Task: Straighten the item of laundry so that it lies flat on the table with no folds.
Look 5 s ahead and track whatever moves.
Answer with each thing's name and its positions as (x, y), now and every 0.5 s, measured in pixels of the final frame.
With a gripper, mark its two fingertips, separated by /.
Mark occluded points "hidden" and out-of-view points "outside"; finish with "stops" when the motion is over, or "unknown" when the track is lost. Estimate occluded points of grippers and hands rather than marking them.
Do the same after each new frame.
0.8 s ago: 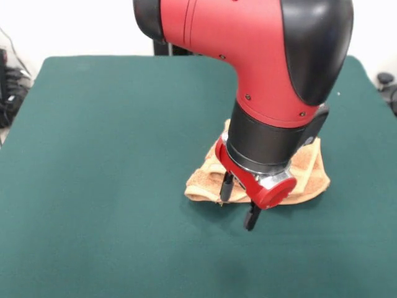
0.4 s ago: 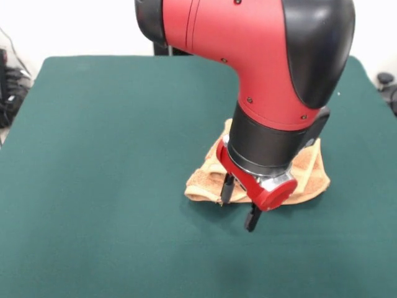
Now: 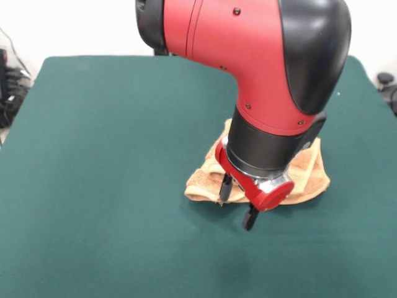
gripper: (242, 226)/(226, 204) (241, 226)/(225, 205) (237, 218)/(222, 196) (238, 213)/(222, 191) (237, 213)/(222, 192) (235, 214)/(220, 192) (234, 214)/(220, 192) (233, 213)/(219, 192) (232, 214)/(218, 193) (226, 207)/(220, 199) (224, 206)/(224, 206)

